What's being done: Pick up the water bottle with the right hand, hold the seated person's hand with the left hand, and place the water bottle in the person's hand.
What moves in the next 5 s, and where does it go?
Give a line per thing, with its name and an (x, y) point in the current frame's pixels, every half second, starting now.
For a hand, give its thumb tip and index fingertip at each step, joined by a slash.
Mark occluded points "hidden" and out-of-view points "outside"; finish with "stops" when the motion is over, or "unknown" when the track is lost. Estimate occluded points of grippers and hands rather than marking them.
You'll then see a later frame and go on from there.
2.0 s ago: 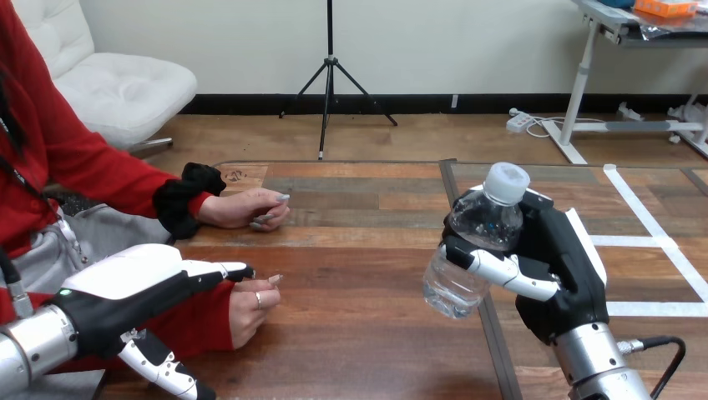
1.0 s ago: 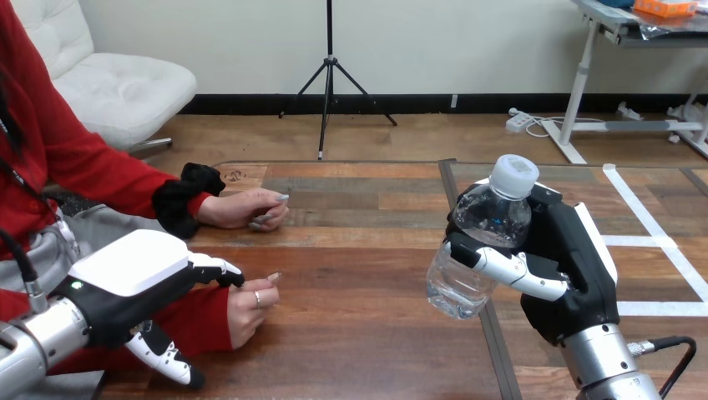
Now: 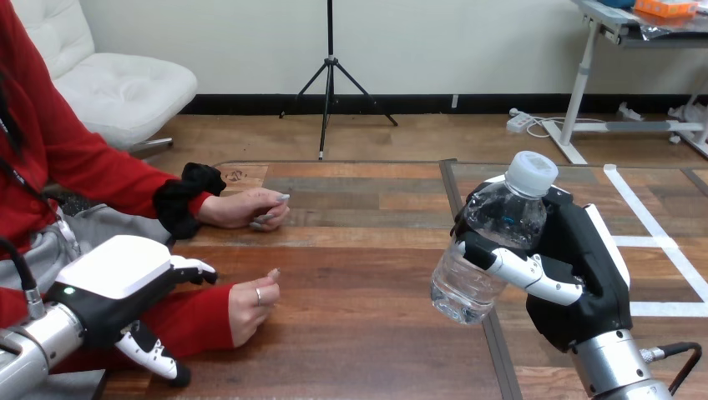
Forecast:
clear water bottle with white cap: (492, 240) (496, 240) (501, 236) (503, 233) (503, 235) (504, 235) (506, 231) (504, 228) (499, 228) (502, 222) (501, 220)
left robot hand: (185, 379)/(215, 280) (184, 370)/(206, 269) (183, 364)/(198, 259) (184, 359)/(197, 255) (188, 357)/(200, 258) (194, 357)/(210, 265) (201, 358)/(220, 271) (204, 357)/(221, 278) (209, 355)/(226, 283) (207, 364)/(225, 282) (205, 368)/(228, 281)
right robot hand: (458, 248)/(459, 217) (462, 249)/(464, 217) (467, 246)/(468, 213) (468, 243)/(470, 210) (467, 244)/(470, 211) (468, 242)/(470, 210) (470, 237)/(472, 206) (467, 232)/(470, 201) (463, 231)/(467, 200) (464, 226)/(468, 196) (462, 225)/(466, 196)
person's hand with ring: (277, 271)/(274, 296) (278, 278)/(275, 301) (284, 282)/(278, 303) (285, 282)/(278, 303) (287, 282)/(279, 303) (289, 283)/(280, 303) (291, 285)/(282, 304) (295, 287)/(285, 306) (299, 288)/(289, 307) (300, 291)/(290, 309) (303, 294)/(292, 311)

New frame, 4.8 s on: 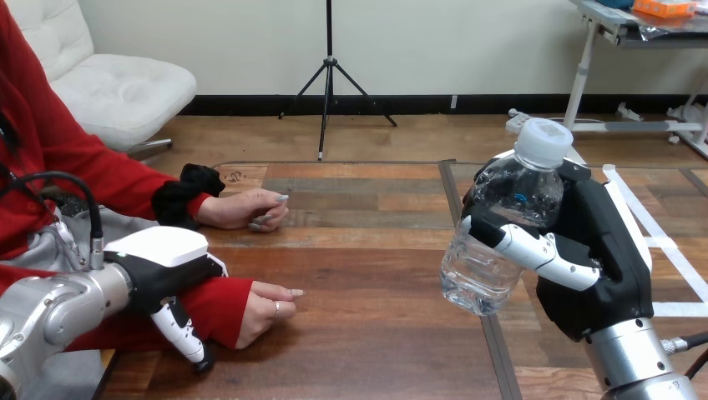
clear water bottle with white cap: (504, 219) (496, 221) (484, 223) (472, 223) (455, 223) (437, 223) (420, 223) (401, 229) (381, 236) (364, 244) (362, 242)
left robot hand: (205, 368)/(223, 282) (205, 369)/(234, 281) (206, 369)/(236, 282) (207, 368)/(236, 284) (212, 368)/(237, 289) (219, 375)/(243, 296) (225, 391)/(253, 304) (233, 381)/(259, 292) (241, 370)/(265, 279) (248, 354)/(269, 265) (252, 343)/(274, 251)
right robot hand: (466, 224)/(469, 194) (456, 227)/(460, 198) (445, 229)/(451, 200) (435, 227)/(442, 200) (420, 225)/(428, 201) (403, 225)/(411, 204) (386, 223)/(397, 204) (366, 229)/(381, 206) (346, 236)/(364, 209) (328, 244)/(349, 214) (323, 242)/(346, 211)
person's hand with ring: (302, 293)/(291, 310) (304, 295)/(293, 313) (305, 297)/(294, 315) (303, 299)/(293, 317) (303, 303)/(293, 322) (308, 308)/(305, 332) (319, 313)/(331, 348) (324, 291)/(346, 338) (328, 268)/(358, 326) (329, 249)/(364, 307) (329, 246)/(373, 293)

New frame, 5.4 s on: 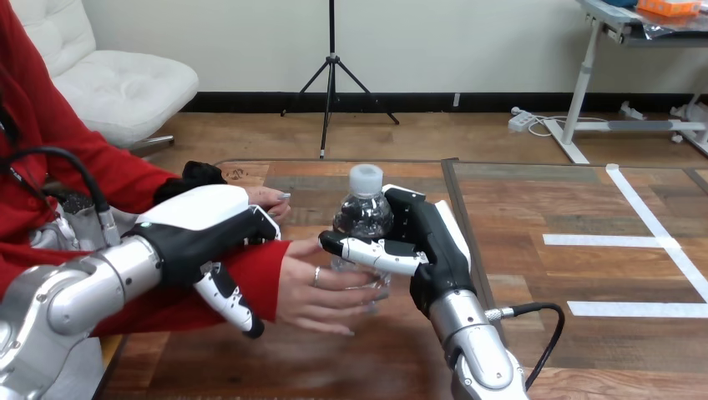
clear water bottle with white cap: (362, 240) (368, 232) (364, 251) (360, 265) (358, 259) (357, 253) (356, 252) (356, 252) (355, 251) (359, 246) (358, 236)
left robot hand: (257, 334)/(277, 242) (258, 327)/(277, 238) (261, 332)/(281, 246) (264, 335)/(285, 252) (268, 329)/(290, 249) (272, 323)/(295, 246) (274, 323)/(298, 246) (270, 329)/(300, 252) (270, 330)/(306, 249) (278, 324)/(322, 232) (295, 318)/(346, 193)
right robot hand: (321, 239)/(346, 209) (324, 231)/(353, 202) (318, 251)/(349, 219) (312, 267)/(345, 232) (309, 262)/(343, 227) (305, 258)/(341, 221) (304, 257)/(341, 220) (303, 257)/(341, 220) (302, 258)/(340, 217) (301, 252)/(338, 195) (306, 236)/(346, 172)
person's hand with ring: (330, 242)/(381, 278) (335, 243)/(386, 275) (333, 254)/(384, 297) (331, 261)/(382, 313) (329, 259)/(380, 309) (328, 256)/(378, 305) (327, 255)/(377, 304) (327, 256)/(377, 305) (327, 255)/(376, 304) (327, 250)/(378, 298) (326, 243)/(376, 291)

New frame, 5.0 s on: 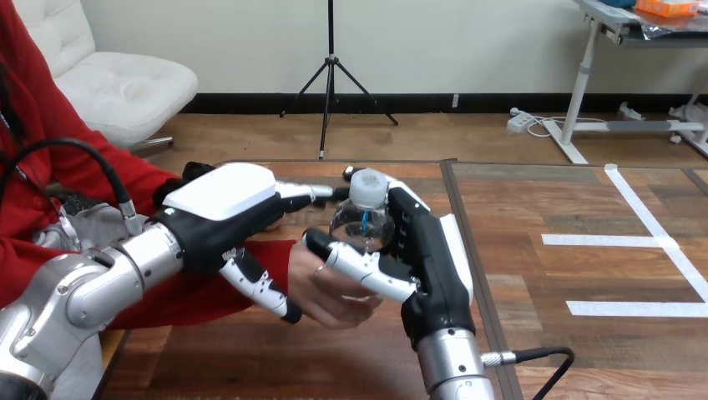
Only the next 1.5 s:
clear water bottle with white cap: (358, 236) (355, 231) (337, 242) (301, 242)
left robot hand: (295, 318)/(346, 193) (306, 299)/(338, 156) (312, 294)/(336, 145) (314, 307)/(335, 155)
right robot hand: (306, 236)/(346, 172) (323, 213)/(363, 152) (346, 197)/(384, 139) (360, 191)/(397, 126)
person's hand with ring: (326, 243)/(376, 291) (327, 244)/(371, 280) (310, 248)/(345, 284) (272, 245)/(310, 277)

